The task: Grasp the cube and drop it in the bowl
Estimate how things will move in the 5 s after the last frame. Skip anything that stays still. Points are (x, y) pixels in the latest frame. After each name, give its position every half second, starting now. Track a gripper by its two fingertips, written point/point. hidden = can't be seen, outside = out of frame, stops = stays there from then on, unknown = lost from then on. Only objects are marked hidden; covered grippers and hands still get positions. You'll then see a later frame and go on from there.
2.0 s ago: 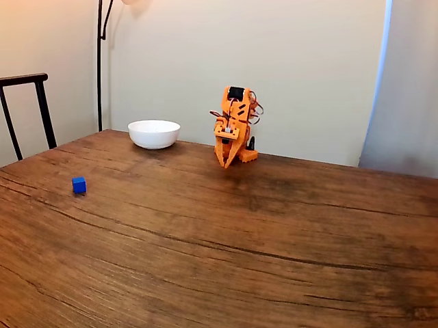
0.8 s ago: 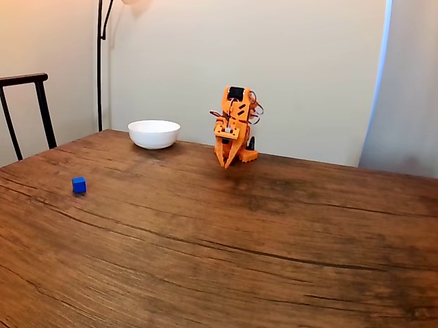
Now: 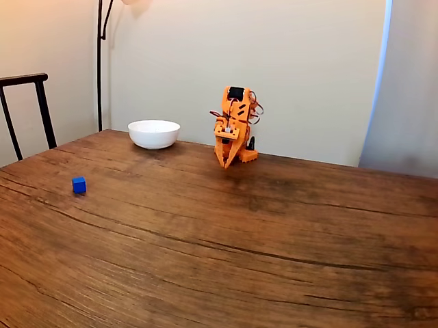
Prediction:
gripper: (223, 164)/(223, 164) (223, 164)/(223, 164) (223, 164)/(223, 164) (223, 162)/(223, 162) (216, 141)/(216, 141) (202, 109)/(202, 109) (182, 88)/(182, 88) (145, 77)/(145, 77) (106, 95)/(106, 95) (82, 130)/(83, 130) (71, 153)/(73, 155)

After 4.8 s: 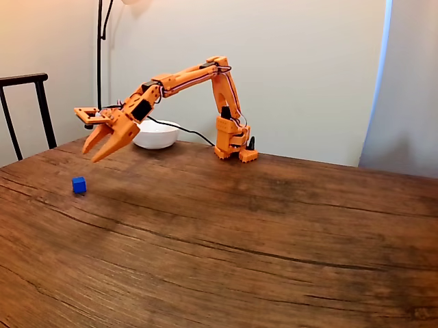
blue cube: (79, 185) (79, 185) (79, 185) (79, 185) (80, 186) (80, 186) (81, 187) (81, 187) (86, 169) (92, 138) (99, 107)
gripper: (75, 146)/(77, 148) (65, 163)/(68, 165) (65, 185)/(65, 183) (65, 187)/(64, 184) (65, 194)/(63, 188) (64, 194)/(63, 191) (68, 195)/(67, 191) (68, 194)/(68, 192) (65, 189)/(65, 187) (67, 160)/(68, 160) (79, 98)/(82, 101)

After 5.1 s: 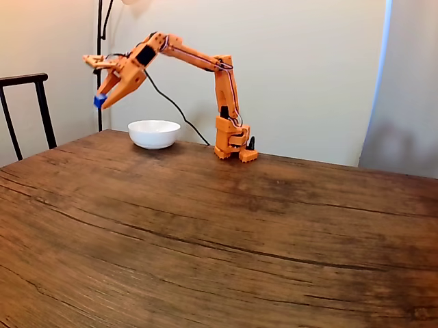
blue cube: (101, 101) (120, 91) (132, 98) (144, 108) (156, 117) hidden hidden hidden hidden hidden hidden
gripper: (83, 90)/(86, 94) (102, 82)/(107, 86) (115, 94)/(121, 96) (131, 101)/(136, 103) (143, 114)/(148, 116) (143, 116)/(155, 120) (145, 97)/(147, 98) (168, 72)/(168, 72) (207, 84)/(207, 84) (223, 109)/(223, 109) (226, 153)/(226, 153)

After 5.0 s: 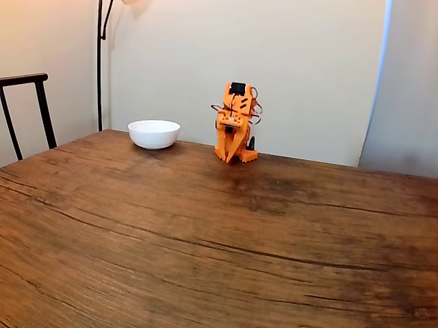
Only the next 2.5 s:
gripper: (226, 153)/(226, 153) (225, 162)/(225, 162) stops

